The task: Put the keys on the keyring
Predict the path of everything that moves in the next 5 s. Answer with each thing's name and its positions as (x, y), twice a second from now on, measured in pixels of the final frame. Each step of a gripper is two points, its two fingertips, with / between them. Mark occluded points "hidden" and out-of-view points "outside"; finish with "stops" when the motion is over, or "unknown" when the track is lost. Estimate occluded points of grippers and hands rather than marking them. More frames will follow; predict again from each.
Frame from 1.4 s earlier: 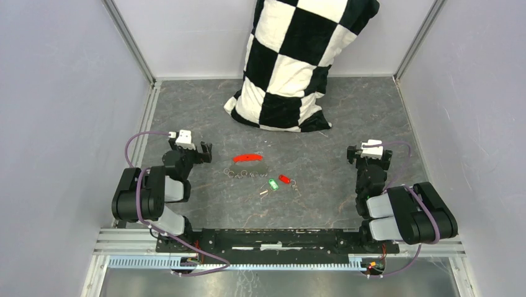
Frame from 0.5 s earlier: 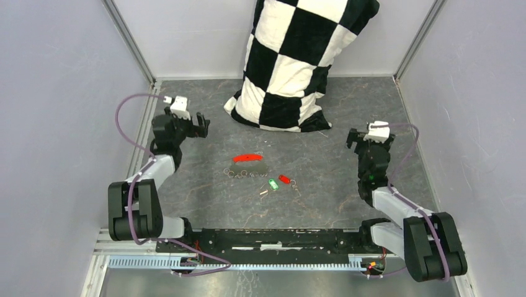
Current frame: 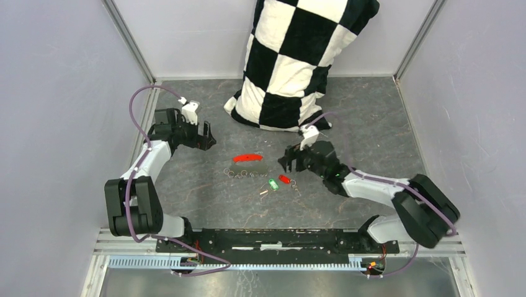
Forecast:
metal keyring plate with red grip: (247, 166) (247, 166) (247, 166) (247, 166) hidden hidden hidden (234, 184) (228, 179) (219, 188) (222, 193)
robot's left gripper: (198, 136)/(215, 141) (198, 139)/(215, 145) (200, 138)/(216, 145) (200, 138)/(216, 145) (205, 128)/(218, 140) (217, 151)/(218, 168) (225, 170)/(225, 179) (223, 175)/(223, 180) (223, 177)/(222, 181) (221, 180)/(221, 180) (224, 182)/(224, 182)
robot's right gripper: (280, 159)/(295, 152) (265, 168)/(276, 165) (268, 169)/(276, 167) (269, 168)/(269, 168) (258, 148)/(258, 148) (241, 156)/(241, 156) (231, 173)/(231, 173) (227, 178)/(227, 178) (222, 177)/(222, 177) (220, 179)/(220, 179) (238, 186)/(241, 172)

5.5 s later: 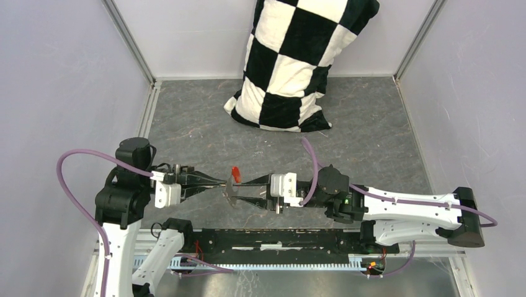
metal keyring plate with red grip: (233, 185) (233, 194) (229, 195) (237, 195) (230, 197) (238, 188) (240, 192) (235, 199) (231, 204) (229, 205) (228, 209)
robot's left gripper: (227, 184)/(227, 184) (226, 188)/(226, 188) (226, 188)/(226, 188) (227, 188)/(227, 188) (226, 177)/(226, 193) (224, 173)/(225, 185) (225, 186)/(225, 189) (225, 191)/(225, 194) (224, 198)/(224, 203) stops
robot's right gripper: (231, 196)/(232, 186) (228, 195)/(228, 187) (226, 190)/(226, 188) (226, 188)/(226, 188) (226, 182)/(226, 182) (236, 180)/(236, 180) (237, 186)/(237, 186) (231, 202)/(231, 202) (230, 202)/(230, 202) (228, 202)/(228, 202) (225, 203)/(225, 203)

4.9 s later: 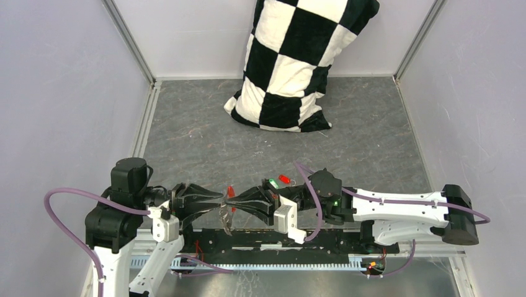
metal keyring plate with red grip: (228, 209) (227, 206) (236, 211) (247, 213) (249, 210) (249, 210) (249, 210) (249, 211) (248, 195) (242, 178) (237, 169)
robot's left gripper: (223, 197)/(223, 204) (223, 199)/(223, 199) (222, 195)/(222, 195) (224, 187)/(224, 187) (226, 181)/(226, 183) (224, 186)/(225, 189) (224, 186)/(225, 189) (224, 185)/(224, 189) (223, 185)/(224, 189) (212, 149)/(215, 153) (219, 162)/(221, 171)
robot's right gripper: (225, 203)/(225, 203) (223, 201)/(223, 201) (227, 203)/(226, 196) (234, 189)/(234, 178) (251, 178)/(256, 167) (253, 184)/(257, 176) (254, 189)/(257, 182) (254, 190)/(255, 187) (252, 185)/(252, 185) (243, 158)/(243, 158) (240, 154)/(240, 154)

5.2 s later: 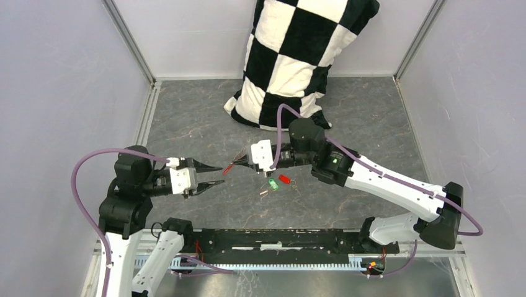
metal keyring plate with red grip: (236, 162) (225, 194) (225, 198) (220, 194) (221, 194) (225, 197) (227, 195) (229, 188) (231, 187) (228, 186) (227, 186)
robot's left gripper: (222, 169)/(224, 179) (219, 173)/(221, 182) (219, 179)/(221, 188) (218, 177)/(220, 186) (218, 179)/(219, 187) (219, 183)/(220, 183) (220, 182)/(220, 182) (227, 178)/(227, 178) (230, 171)/(230, 171) stops
robot's right gripper: (232, 163)/(232, 163) (228, 175)/(228, 175) (227, 182)/(227, 182) (216, 178)/(216, 178) (219, 182)/(219, 182) (220, 183)/(220, 183) (219, 186)/(219, 183) (246, 178)/(247, 162) (238, 183)/(235, 168) (233, 181)/(231, 170) (239, 179)/(237, 166)

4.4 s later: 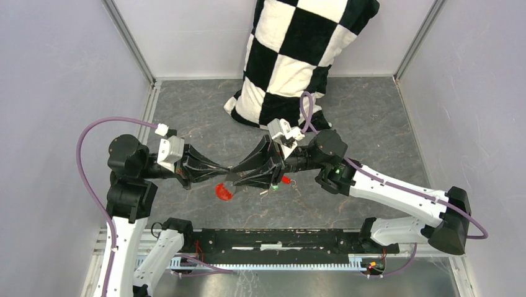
metal keyring plate with red grip: (228, 186) (228, 186) (228, 186) (236, 191) (238, 191) (238, 191) (235, 202) (235, 200) (240, 199) (224, 197) (224, 200)
robot's left gripper: (230, 170)/(230, 170) (229, 172)/(229, 172) (229, 173)/(229, 173) (228, 167)/(229, 176) (227, 168)/(228, 179) (228, 179)/(229, 185) (230, 181)/(230, 184) (230, 184)/(230, 184) (229, 183)/(229, 183) (223, 184)/(223, 184) (223, 188)/(223, 188)
robot's right gripper: (233, 181)/(231, 170) (239, 179)/(238, 166) (234, 177)/(233, 169) (233, 173)/(233, 173) (236, 181)/(236, 181) (233, 182)/(233, 182) (229, 182)/(229, 182) (228, 187)/(228, 183) (264, 186)/(265, 167) (268, 183)/(271, 163) (262, 190)/(263, 170)

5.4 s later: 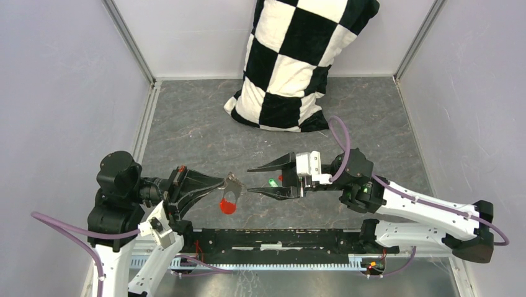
metal keyring plate with red grip: (231, 194) (231, 195) (233, 187) (233, 184) (231, 187) (236, 191) (240, 193) (232, 198) (233, 206) (239, 204) (233, 197)
robot's left gripper: (224, 182)/(224, 182) (224, 183)/(224, 183) (229, 170)/(229, 170) (229, 172)/(229, 172) (228, 173)/(228, 173) (230, 176)/(229, 184) (230, 174)/(230, 187) (230, 187)/(229, 193) (229, 192)/(229, 192) (233, 187)/(233, 187) (232, 185)/(232, 185)
robot's right gripper: (247, 188)/(247, 171) (238, 195)/(237, 180) (239, 186)/(240, 172) (232, 181)/(233, 169) (229, 177)/(229, 174) (229, 177)/(229, 177) (239, 185)/(239, 185) (232, 187)/(232, 187) (230, 192)/(230, 192) (245, 189)/(248, 174) (240, 188)/(244, 172)

